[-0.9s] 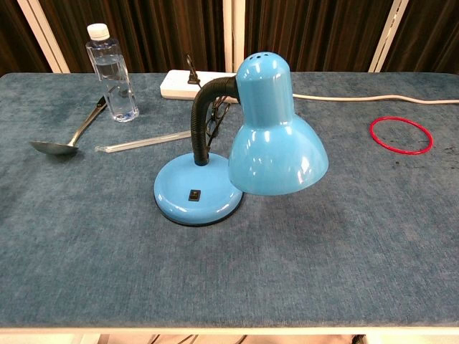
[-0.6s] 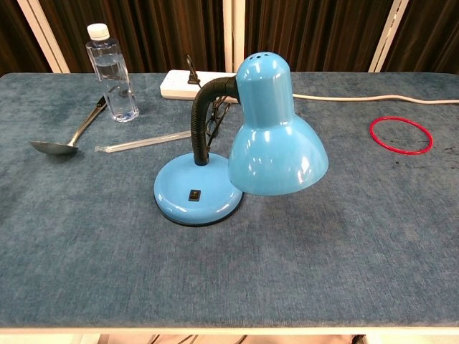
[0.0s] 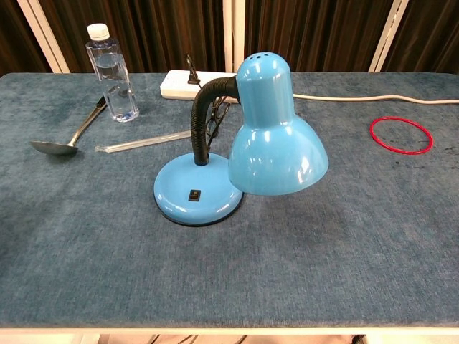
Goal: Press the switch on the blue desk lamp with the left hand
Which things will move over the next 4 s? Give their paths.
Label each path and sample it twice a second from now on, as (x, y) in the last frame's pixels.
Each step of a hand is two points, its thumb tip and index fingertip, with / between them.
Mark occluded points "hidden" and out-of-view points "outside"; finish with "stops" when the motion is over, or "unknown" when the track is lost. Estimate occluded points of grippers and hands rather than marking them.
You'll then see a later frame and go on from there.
left hand: outside (87, 232)/(137, 171) (107, 240)/(157, 183) (128, 244)/(178, 190) (140, 243)/(189, 192) (142, 245)/(194, 194) (138, 245)/(190, 193) (77, 195)/(117, 135) (44, 168)/(77, 103)

